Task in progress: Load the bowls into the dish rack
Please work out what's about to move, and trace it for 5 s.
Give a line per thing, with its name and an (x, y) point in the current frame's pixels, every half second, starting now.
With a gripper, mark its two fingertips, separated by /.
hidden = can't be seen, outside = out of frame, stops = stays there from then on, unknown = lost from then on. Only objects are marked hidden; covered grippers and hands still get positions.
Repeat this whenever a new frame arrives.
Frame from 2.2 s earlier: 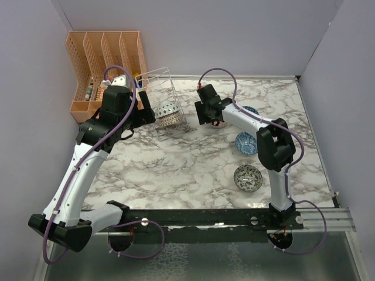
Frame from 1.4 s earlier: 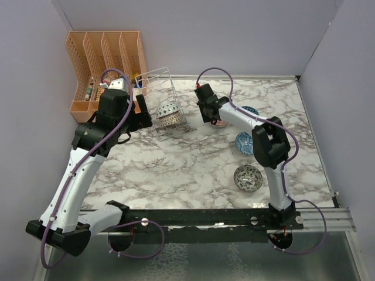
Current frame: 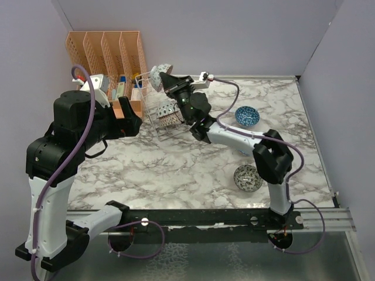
pale grey patterned bowl with pink inside: (161, 77) (160, 84) (159, 91) (159, 93) (162, 96) (163, 97) stops
robot's left gripper: (115, 122)/(141, 120) (114, 125)/(140, 125) (116, 127)/(142, 128) (116, 128)/(142, 130) (116, 128)/(142, 130) (117, 128)/(143, 130) (117, 128)/(143, 130) (118, 128)/(144, 130) (118, 128)/(144, 129) stops
robot's right gripper: (163, 72)/(163, 73) (161, 79)/(161, 79) (161, 88)/(162, 89) (161, 90)/(161, 91) (163, 94)/(164, 95) (163, 95)/(163, 98) (162, 97)/(162, 102) (162, 99)/(162, 105) (161, 102)/(161, 109) (167, 101)/(169, 110) (194, 92)/(199, 100)

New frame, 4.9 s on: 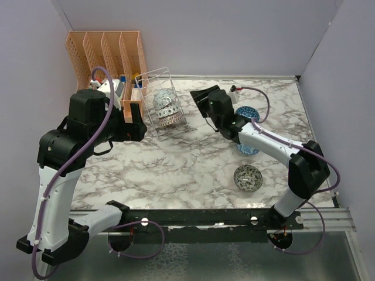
pale grey patterned bowl with pink inside: (165, 98) (165, 98) (165, 98) (164, 98) (163, 97) (163, 97) (162, 99) (160, 101) (161, 103) stops
brown patterned bowl: (171, 118) (171, 118) (171, 118) (171, 118) (171, 118) (170, 119) (167, 120) stops
robot's left gripper: (120, 127)/(146, 128) (121, 125)/(147, 125) (122, 123)/(147, 123) (122, 122)/(148, 121) (123, 121)/(148, 121) (123, 122)/(148, 121) (123, 124)/(148, 124) (124, 124)/(149, 124) stops
robot's right gripper: (192, 93)/(197, 101) (179, 94)/(183, 100) (174, 91)/(175, 97) (172, 90)/(174, 96) (171, 92)/(171, 93) (167, 94)/(167, 95) (166, 99)/(166, 100) (164, 103)/(164, 104) (165, 108)/(165, 109) (162, 115)/(162, 117) (161, 116)/(162, 119)

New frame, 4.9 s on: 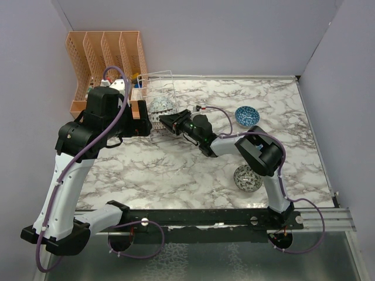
blue-dotted bowl with light blue inside: (248, 143) (248, 143) (248, 143) (248, 143) (248, 143) (248, 143) (245, 143) (205, 113) (164, 81) (159, 79) (159, 86)
robot's left gripper: (126, 126)/(151, 126) (126, 124)/(151, 123) (127, 121)/(152, 120) (129, 119)/(153, 117) (129, 125)/(153, 122) (127, 124)/(151, 122) (120, 124)/(146, 122) (114, 119)/(141, 118) (112, 124)/(139, 124) (113, 130)/(139, 133) (115, 134)/(141, 138)
robot's right gripper: (161, 116)/(161, 119) (168, 111)/(170, 116) (207, 104)/(214, 112) (220, 114)/(233, 117) (231, 141)/(242, 143) (234, 146)/(240, 146) (235, 141)/(236, 141) (183, 94)/(184, 95) (151, 71)/(151, 71) (155, 78)/(155, 79) (157, 86)/(157, 86)

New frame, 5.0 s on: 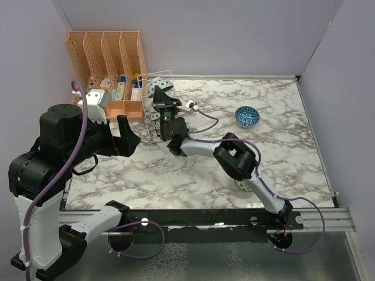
blue-dotted bowl with light blue inside: (159, 87) (160, 90) (160, 94) (160, 96) stops
robot's left gripper: (115, 135)/(141, 138) (116, 136)/(141, 140) (117, 136)/(142, 141) (119, 133)/(144, 138) (120, 132)/(145, 136) (120, 131)/(145, 136) (121, 130)/(146, 134) (124, 126)/(149, 130) (129, 123)/(153, 124) (133, 121)/(157, 121) (133, 119)/(157, 120)
robot's right gripper: (157, 86)/(157, 87) (157, 89)/(158, 90) (153, 90)/(154, 92) (158, 94)/(159, 97) (160, 97)/(161, 101) (164, 102)/(165, 107) (176, 107)/(180, 116) (221, 88)/(233, 96) (223, 107)/(235, 107) (232, 117)/(243, 117) (236, 115)/(237, 115)

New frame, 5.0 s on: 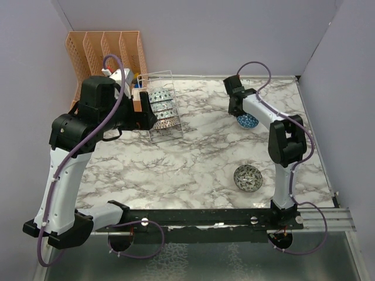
red lattice bowl with dark blue inside: (247, 119) (206, 95) (159, 70) (155, 75) (154, 81) (156, 86) (158, 87) stops
robot's left gripper: (132, 118)/(156, 119) (126, 119)/(151, 121) (118, 122)/(144, 125) (116, 124)/(142, 130) (116, 125)/(142, 132) (116, 125)/(142, 132) (117, 125)/(143, 132) (117, 125)/(143, 132) (117, 126)/(143, 132) (122, 123)/(147, 129) (123, 122)/(148, 128)
robot's right gripper: (237, 114)/(238, 115) (208, 82)/(209, 83) (159, 64)/(159, 65) (157, 76)/(157, 76) (156, 78)/(156, 79) (160, 86)/(160, 87) (164, 88)/(164, 90) (168, 90)/(167, 94) (172, 96)/(172, 101) (197, 115)/(202, 124) (223, 159)/(236, 164)

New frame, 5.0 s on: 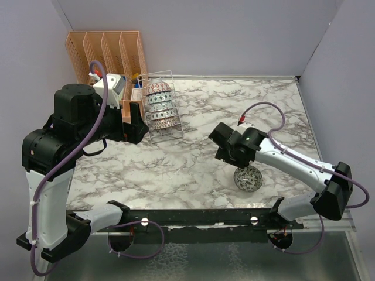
pink bowl with black floral inside: (248, 178) (248, 178) (248, 178) (234, 159) (186, 91) (156, 68) (151, 67) (154, 77) (157, 78) (157, 80) (157, 82)
robot's left gripper: (123, 122)/(148, 128) (123, 121)/(148, 127) (123, 121)/(148, 127) (122, 121)/(148, 127) (113, 112)/(140, 118) (108, 110)/(136, 117) (105, 110)/(134, 117) (106, 111)/(135, 117) (107, 110)/(135, 116) stops
robot's right gripper: (222, 157)/(235, 162) (233, 175)/(242, 177) (232, 174)/(237, 175) (231, 166)/(232, 166) (182, 86)/(183, 86) (156, 63)/(156, 63) (152, 64)/(152, 64) (156, 74)/(156, 75) (159, 75)/(158, 78) (161, 77)/(159, 82) (163, 81)/(161, 88)

